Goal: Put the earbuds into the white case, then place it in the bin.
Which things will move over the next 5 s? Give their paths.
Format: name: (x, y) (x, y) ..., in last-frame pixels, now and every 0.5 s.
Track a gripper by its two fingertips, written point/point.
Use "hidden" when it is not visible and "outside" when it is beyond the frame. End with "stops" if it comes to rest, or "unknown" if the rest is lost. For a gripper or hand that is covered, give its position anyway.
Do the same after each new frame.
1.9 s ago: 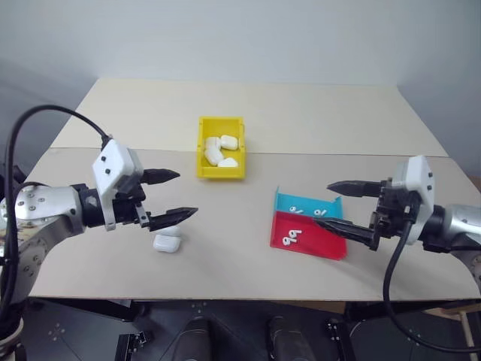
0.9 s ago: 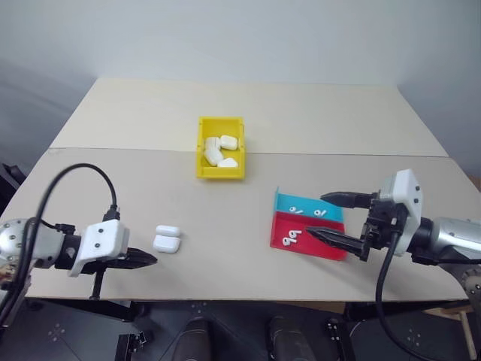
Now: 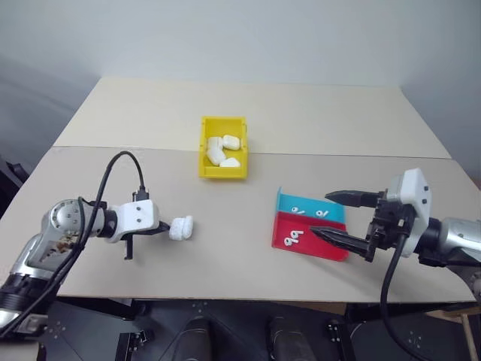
white earbud case: (181, 228) (182, 229) (182, 229) (182, 229) (182, 229) (183, 229) (206, 195) (236, 168) (247, 168) (244, 171) (242, 172)
left gripper: (170, 226)/(168, 229) (163, 204)/(160, 225) (177, 209)/(164, 241) (187, 218)/(175, 244) (187, 220)/(179, 243) (186, 220)/(181, 241) (209, 187)/(210, 213) (237, 159)/(246, 191) (248, 159)/(259, 190) (246, 163)/(257, 193) (244, 165)/(255, 194)
right gripper: (324, 196)/(309, 229) (322, 196)/(307, 229) (316, 197)/(302, 231) (314, 199)/(300, 233) (314, 198)/(299, 234) (313, 197)/(298, 233) (323, 186)/(308, 220) (333, 182)/(319, 214) (318, 202)/(316, 238) (301, 218)/(303, 238) (295, 223)/(297, 242)

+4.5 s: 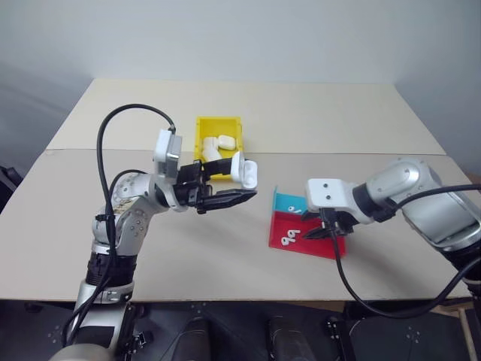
white earbud case: (244, 171) (242, 172) (240, 174) (239, 175) (238, 175) (244, 168) (252, 160) (253, 159) (253, 160) (251, 159) (248, 160)
white earbud: (289, 241) (289, 241) (289, 241) (288, 241) (288, 228) (293, 158) (269, 136) (258, 141) (258, 151) (257, 153) (255, 154)
left gripper: (246, 163)/(257, 193) (244, 165)/(255, 194) (242, 167)/(254, 195) (240, 168)/(252, 197) (240, 168)/(251, 197) (246, 161)/(257, 190) (253, 153)/(264, 183) (255, 151)/(266, 181) (254, 153)/(266, 183) (252, 151)/(263, 181) (250, 153)/(262, 182)
right gripper: (301, 218)/(303, 238) (295, 223)/(297, 242) (288, 228)/(291, 246) (285, 233)/(288, 248) (286, 225)/(287, 232) (289, 155)/(287, 163) (265, 133)/(262, 141) (254, 137)/(251, 146) (259, 136)/(249, 159) (280, 125)/(265, 159) (305, 168)/(306, 198)

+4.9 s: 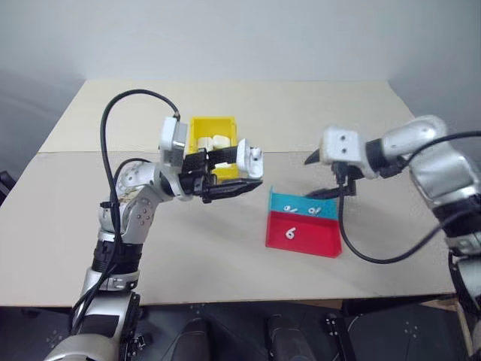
white earbud case: (250, 159) (243, 163) (240, 163) (239, 163) (238, 164) (240, 157) (249, 150) (255, 147) (256, 147) (260, 152) (268, 159)
white earbud: (256, 153) (249, 157) (245, 157) (244, 157) (243, 158) (246, 151) (255, 145) (261, 142) (262, 142) (266, 147) (276, 156)
white earbud: (319, 213) (319, 213) (319, 213) (319, 213) (316, 212) (302, 175) (278, 138) (262, 140) (261, 153) (266, 159) (277, 168)
left gripper: (251, 152)/(263, 181) (245, 155)/(257, 184) (242, 156)/(254, 185) (240, 156)/(253, 184) (239, 157)/(251, 185) (242, 150)/(254, 179) (251, 143)/(263, 172) (256, 140)/(269, 170) (257, 141)/(269, 171) (261, 145)/(273, 175) (268, 152)/(280, 177)
right gripper: (304, 163)/(304, 196) (308, 186)/(314, 205) (311, 200)/(320, 215) (310, 204)/(319, 217) (311, 207)/(316, 215) (300, 171)/(300, 180) (276, 135)/(273, 144) (262, 134)/(258, 142) (264, 147)/(255, 159) (274, 143)/(265, 155) (273, 127)/(273, 130)

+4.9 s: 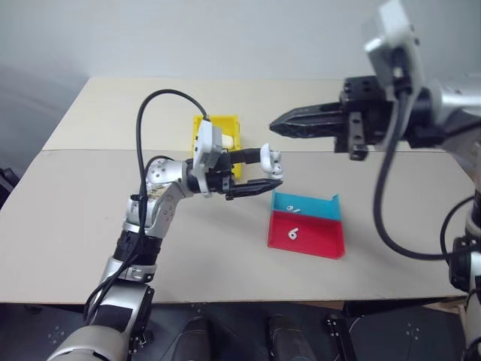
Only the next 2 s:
white earbud case: (271, 162) (253, 148) (235, 133) (227, 131) (228, 143)
left gripper: (273, 154)/(283, 181) (251, 143)/(265, 160) (229, 132)/(246, 139) (211, 123)/(239, 124) (201, 113)/(243, 112)
right gripper: (270, 125)/(270, 128) (285, 138)/(285, 141) (299, 151)/(300, 154) (309, 160)/(309, 163) (312, 161)/(313, 164)

